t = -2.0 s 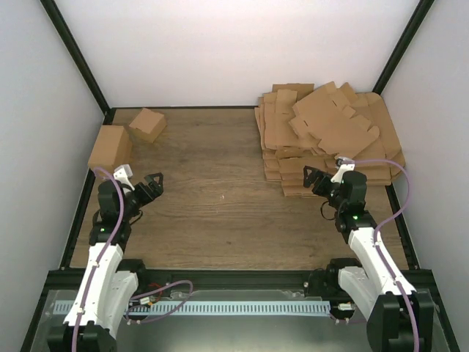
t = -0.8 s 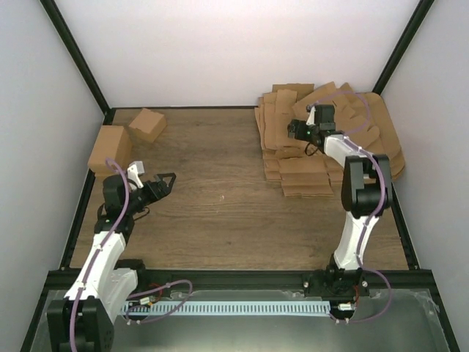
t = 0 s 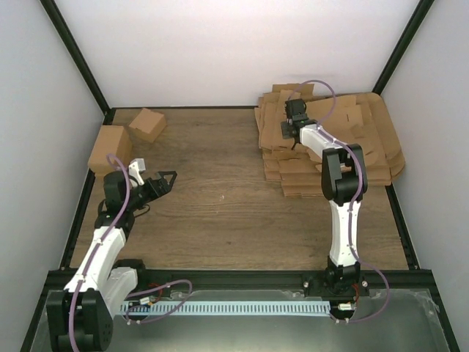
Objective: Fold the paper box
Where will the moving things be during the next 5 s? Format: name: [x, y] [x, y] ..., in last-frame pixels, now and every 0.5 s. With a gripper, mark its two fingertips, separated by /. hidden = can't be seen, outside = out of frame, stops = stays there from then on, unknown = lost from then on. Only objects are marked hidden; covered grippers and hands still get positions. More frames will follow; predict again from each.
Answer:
flat brown cardboard box blank: [327, 125] [328, 91] [281, 131] [234, 171] [214, 188] [214, 188] [214, 188] [216, 189] stops
robot's left gripper: [161, 180]/[176, 173] [160, 179]/[176, 172] [156, 170]/[172, 163] [147, 179]/[165, 165] [156, 200]/[171, 186] [172, 203]/[181, 194] [179, 193]/[179, 193] [176, 189]/[176, 189] [177, 186]/[177, 186] [181, 179]/[181, 179] [186, 174]/[186, 174]
robot's right gripper: [295, 126]/[296, 126] [320, 89]/[320, 89] [242, 101]/[242, 101] [218, 208]/[229, 191] [215, 198]/[231, 181] [221, 190]/[239, 182] [217, 168]/[232, 165] [220, 166]/[225, 165] [226, 174]/[226, 170] stops

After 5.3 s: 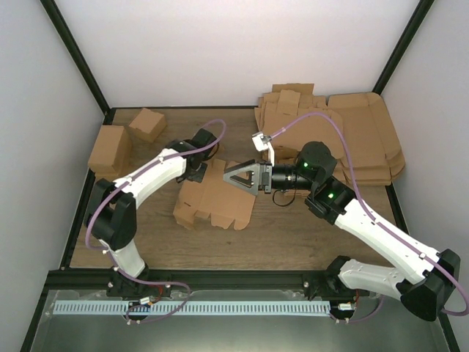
flat brown cardboard box blank: [217, 191] [211, 190] [205, 189] [199, 188] [202, 190] [204, 191] [204, 191] [204, 191] [206, 192] [208, 193] [210, 194]
robot's left gripper: [187, 172]/[187, 172] [186, 168]/[186, 168] [183, 171]/[183, 172] [183, 170]/[183, 170] [190, 172]/[190, 172] [193, 173]/[194, 174] [194, 174]/[194, 174] [194, 174]/[194, 174] [195, 174]/[195, 174] [198, 175]/[198, 175] [200, 177]/[200, 177]
robot's right gripper: [225, 177]/[226, 172] [223, 175]/[225, 170] [227, 174]/[231, 168] [237, 170]/[242, 161] [237, 169]/[242, 161] [237, 169]/[242, 161] [236, 169]/[242, 161] [236, 169]/[242, 161] [235, 166]/[247, 158] [258, 141]/[278, 144] [251, 161]/[269, 161]

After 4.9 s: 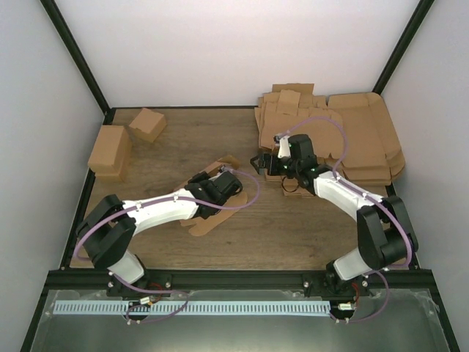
flat brown cardboard box blank: [210, 194] [211, 195] [212, 196] [214, 194] [215, 194] [212, 197] [209, 203] [210, 206] [209, 206] [204, 208] [202, 208]
robot's left gripper: [200, 177]/[200, 177] [201, 177]/[201, 177] [200, 177]/[200, 178] [206, 174]/[214, 183] [195, 153]/[219, 164] [186, 167]/[207, 169] [189, 178]/[207, 181] [191, 178]/[207, 180] [194, 177]/[209, 179] [186, 163]/[206, 165] [182, 167]/[199, 167]
robot's right gripper: [252, 160]/[271, 161] [239, 168]/[251, 165] [230, 162]/[237, 159] [233, 157]/[234, 157] [236, 157]/[236, 156] [233, 160]/[234, 159] [230, 164]/[231, 163] [231, 167]/[236, 164] [233, 167]/[235, 166] [241, 176]/[241, 176] [241, 176]/[241, 176]

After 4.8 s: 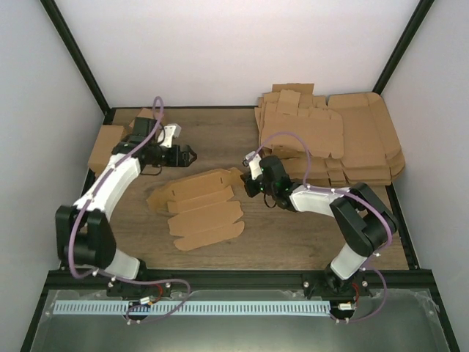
flat brown cardboard box blank: [200, 207] [204, 209] [208, 212] [212, 214] [206, 216] [207, 214] [207, 213] [206, 215] [205, 217] [205, 218] [206, 227]
robot's left gripper: [177, 157]/[196, 157] [191, 179]/[207, 180] [200, 186]/[215, 190] [203, 189]/[219, 194] [200, 180]/[214, 182] [183, 166]/[201, 166] [175, 156]/[195, 156] [190, 174]/[204, 175] [197, 184]/[210, 185] [201, 189]/[214, 191] [204, 192]/[216, 195]
robot's right gripper: [241, 176]/[242, 176] [239, 174]/[239, 174] [237, 173]/[237, 173] [234, 175]/[234, 175] [240, 179]/[240, 179] [239, 178]/[239, 178] [238, 178]/[239, 178] [236, 180]/[236, 180] [234, 179]/[234, 179] [233, 179]/[233, 178] [228, 185]/[229, 185]

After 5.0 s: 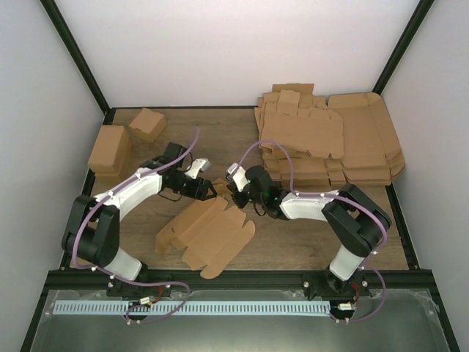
flat brown cardboard box blank: [206, 228] [203, 231] [207, 232] [209, 230] [211, 229] [214, 228] [220, 226] [234, 230] [232, 225] [234, 227] [236, 231]
robot's left gripper: [204, 192]/[216, 195] [205, 193]/[216, 195] [197, 184]/[214, 190] [195, 189]/[210, 196] [195, 194]/[206, 200] [196, 195]/[204, 200] [203, 199]/[203, 199] [214, 206]/[215, 206] [214, 201]/[214, 201] [220, 206]/[220, 206] [226, 216]/[227, 217]
robot's right gripper: [228, 186]/[228, 186] [228, 188]/[228, 188] [230, 188]/[230, 188] [231, 186]/[232, 186] [232, 185]/[232, 185] [235, 182]/[235, 182] [236, 180]/[236, 180] [242, 185]/[242, 185] [250, 186]/[250, 186] [250, 195]/[251, 194] [254, 203]/[254, 203]

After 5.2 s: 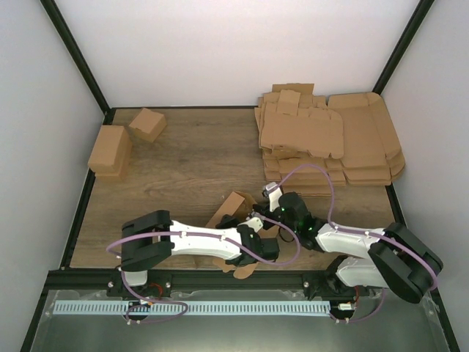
robot's left gripper: [226, 216]/[227, 218] [227, 216]/[228, 218] [229, 216]/[229, 217] [230, 216]/[230, 217] [231, 216]/[232, 217] [232, 216]/[233, 217] [233, 216]/[233, 217] [232, 216]/[234, 218] [234, 217]/[236, 219] [235, 217]/[237, 219] [234, 214]/[242, 224]
robot's right gripper: [253, 206]/[254, 206] [254, 209]/[259, 206] [264, 183]/[273, 182] [255, 188]/[261, 188] [252, 202]/[257, 200] [250, 210]/[255, 207] [246, 208]/[251, 204] [242, 207]/[245, 205] [239, 206]/[246, 201] [242, 201]/[246, 198] [244, 200]/[245, 199]

